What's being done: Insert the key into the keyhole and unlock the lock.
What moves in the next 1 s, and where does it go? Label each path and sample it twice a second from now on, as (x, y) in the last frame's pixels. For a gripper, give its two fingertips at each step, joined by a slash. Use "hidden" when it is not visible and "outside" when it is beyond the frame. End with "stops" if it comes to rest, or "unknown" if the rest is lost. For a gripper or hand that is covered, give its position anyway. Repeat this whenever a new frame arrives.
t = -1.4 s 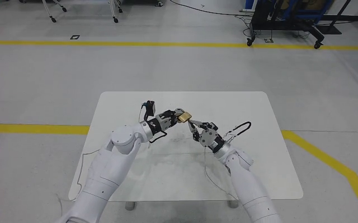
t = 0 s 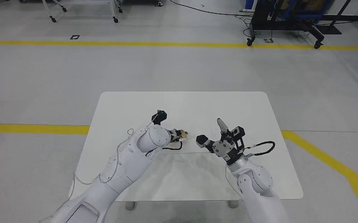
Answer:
robot's left gripper: (180, 134)/(180, 134) (166, 134)/(185, 122) (138, 106)/(163, 97)
robot's right gripper: (220, 118)/(197, 138) (220, 118)/(197, 138) (223, 115)/(203, 130)

